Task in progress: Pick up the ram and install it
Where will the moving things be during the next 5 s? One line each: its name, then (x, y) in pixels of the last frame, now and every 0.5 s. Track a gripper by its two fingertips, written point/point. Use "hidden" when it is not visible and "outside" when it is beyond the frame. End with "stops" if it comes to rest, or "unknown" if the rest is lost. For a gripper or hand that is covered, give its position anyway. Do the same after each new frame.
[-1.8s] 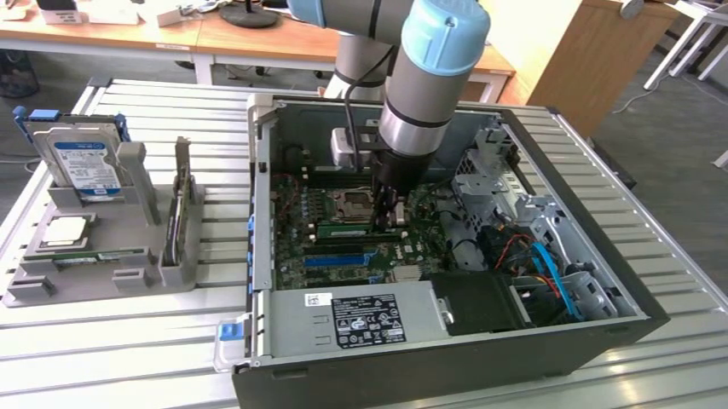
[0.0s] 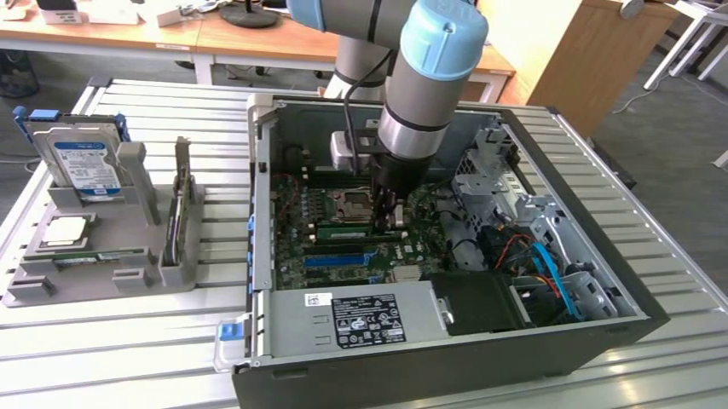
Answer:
black gripper: (378, 235)/(378, 231) (378, 236)/(378, 230) (378, 236)/(378, 230) (378, 236)/(378, 229) (379, 232)/(378, 225) (380, 228)/(379, 221) (381, 224)/(380, 217) (382, 222)/(381, 214) (383, 219)/(382, 211) (384, 216)/(382, 208) (384, 213)/(383, 205)

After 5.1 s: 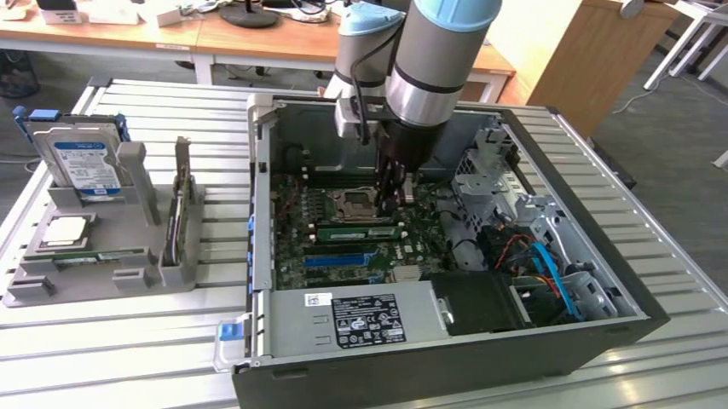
black gripper: (384, 212)/(383, 204) (384, 212)/(383, 204) (384, 211)/(383, 203) (384, 210)/(383, 202) (384, 210)/(383, 202) (384, 210)/(383, 202) (385, 210)/(384, 202) (386, 210)/(385, 202) (392, 210)/(391, 202) (398, 210)/(397, 202) (404, 210)/(403, 202)

